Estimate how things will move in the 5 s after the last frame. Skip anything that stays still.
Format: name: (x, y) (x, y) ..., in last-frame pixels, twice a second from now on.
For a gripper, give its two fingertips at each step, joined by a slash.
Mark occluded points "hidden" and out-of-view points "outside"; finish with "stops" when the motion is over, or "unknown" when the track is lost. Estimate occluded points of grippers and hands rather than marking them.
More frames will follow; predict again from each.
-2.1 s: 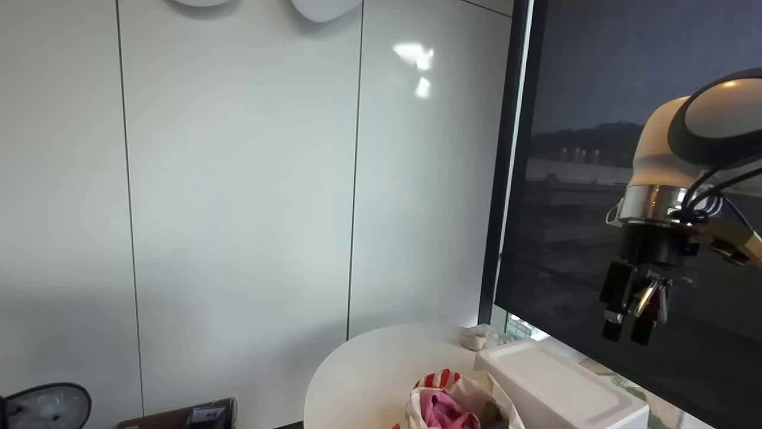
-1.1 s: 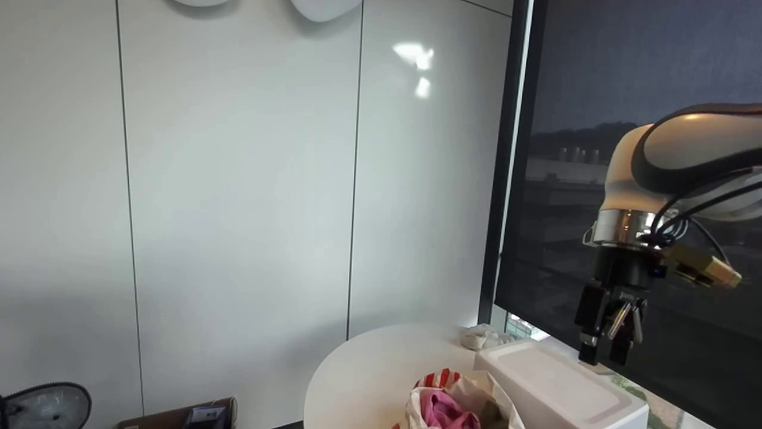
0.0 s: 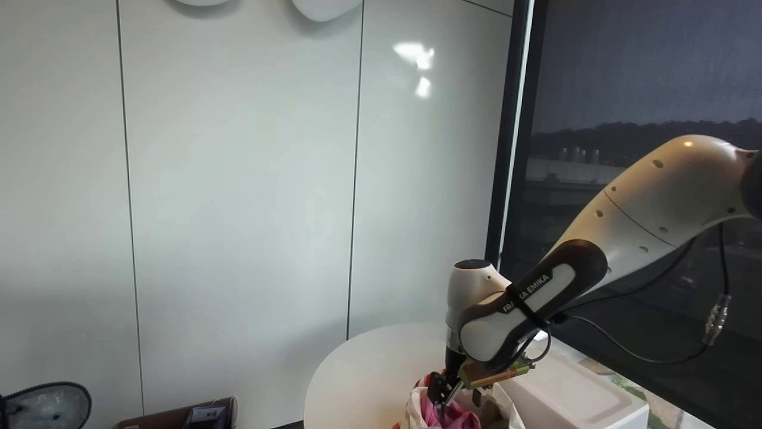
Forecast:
pink cloth: (448, 414) (448, 414) (449, 416) (449, 417) (452, 415) (464, 374) (482, 311) (528, 298) (520, 334) (522, 348) (527, 357)
gripper: (474, 403)/(442, 414) (470, 403)/(440, 413) (472, 418)/(442, 426) (463, 426)/(449, 428) (465, 423)/(463, 423) (470, 373)/(468, 373) (494, 291)/(492, 291) (540, 275)/(537, 275) (530, 317)/(528, 317) (537, 348)/(535, 348) (544, 350)/(526, 350)

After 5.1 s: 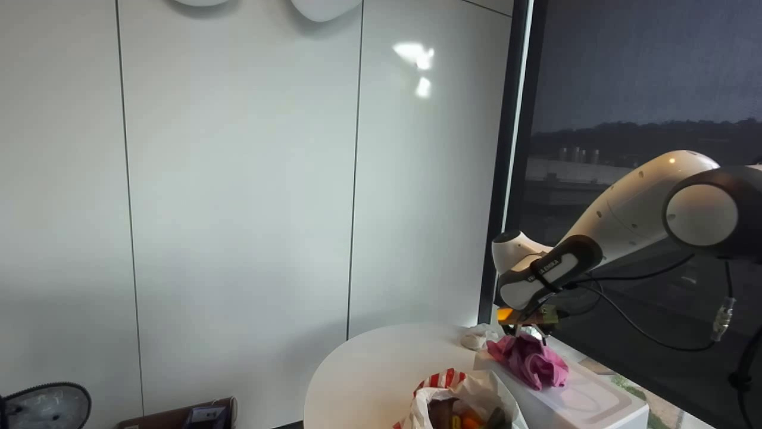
red plush radish with green leaves: (489, 427) (489, 427) (489, 427) (489, 427) (489, 427) hidden hidden (474, 418) (465, 371) (487, 332) (515, 345)
green toy fruit: hidden hidden hidden hidden hidden hidden hidden hidden (477, 359) (499, 319) (528, 336)
gripper: (544, 342)/(521, 342) (513, 337)/(479, 337) (500, 394)/(463, 396) outside outside outside outside (494, 426)/(463, 423) (484, 352)/(453, 349) (514, 314)/(483, 311) (566, 329)/(535, 323)

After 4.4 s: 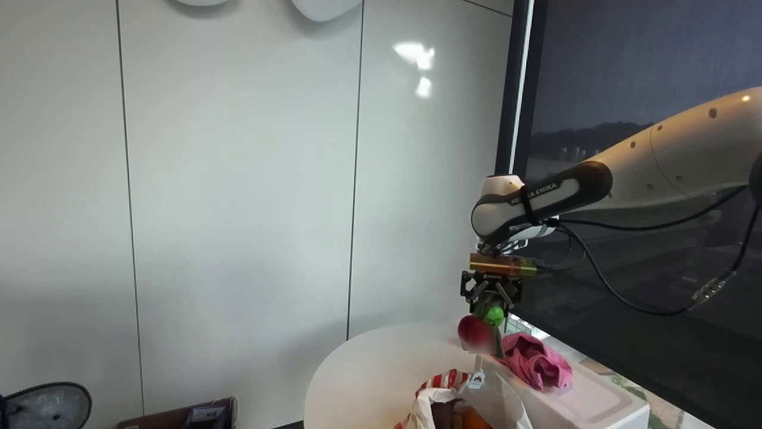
red plush radish with green leaves: (481, 329) (509, 343) (538, 357) (565, 371) (571, 378) (576, 380) (583, 386) stops
green toy fruit: (493, 316) (522, 332) (551, 349) (579, 366) (585, 377) (589, 377) stops
gripper: (505, 315)/(474, 312) (559, 327)/(527, 322) (583, 339)/(552, 333) (595, 367)/(564, 362) (600, 375)/(566, 371) (590, 345)/(557, 344) (534, 319)/(501, 316) (490, 363)/(453, 357) (491, 418)/(452, 413) outside (473, 423)/(441, 423)

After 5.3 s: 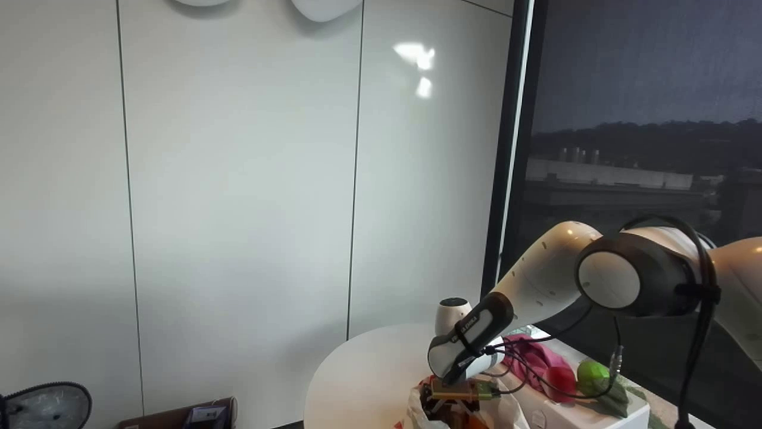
brown plush animal: (448, 421) (449, 424) (449, 423) (454, 414) (474, 409) (506, 412) (523, 390) (518, 358) (520, 359) (490, 371) (466, 363)
white and red plastic bag: (463, 411) (463, 412) (464, 411) (467, 406) (473, 404) (479, 404) (478, 401) (480, 394) (482, 391) (479, 393) (476, 393)
gripper: (465, 421)/(433, 421) (457, 426)/(437, 425) (450, 421)/(447, 421) (457, 404)/(455, 404) (471, 397)/(468, 397) (514, 394)/(510, 395) (530, 376)/(526, 376) (525, 335)/(521, 334) (527, 339)/(524, 338) (503, 363)/(499, 362) (470, 352)/(467, 351)

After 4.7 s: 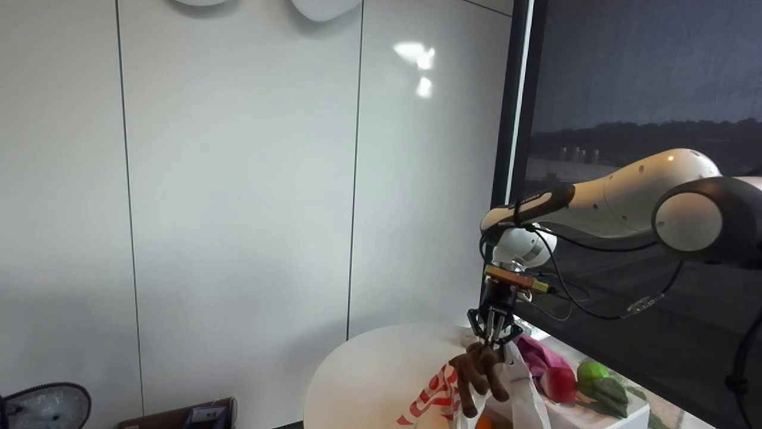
brown plush animal: (479, 374) (459, 357) (439, 341) (470, 308) (513, 310) (531, 327) (548, 345) (560, 356) stops
gripper: (490, 360)/(487, 359) (463, 353)/(460, 351) (449, 332)/(447, 329) (477, 300)/(475, 298) (517, 304)/(515, 302) (549, 324)/(547, 322) (559, 346)/(552, 342) (570, 348)/(544, 334) (554, 330)/(517, 319) (546, 348)/(503, 341) (567, 414)/(518, 410)

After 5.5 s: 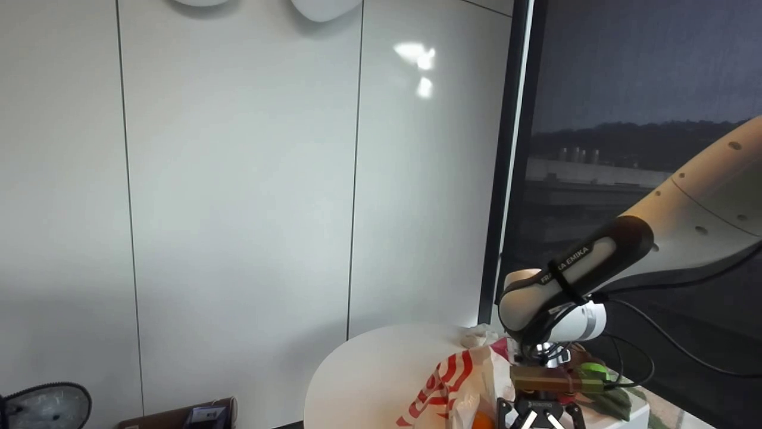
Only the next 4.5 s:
yellow tub with red lid: hidden hidden hidden hidden hidden hidden (525, 427) (532, 403) (541, 370) (550, 340)
gripper: outside outside outside outside outside outside outside (570, 392)/(546, 390) (576, 346)/(554, 342) (561, 346)/(541, 342)

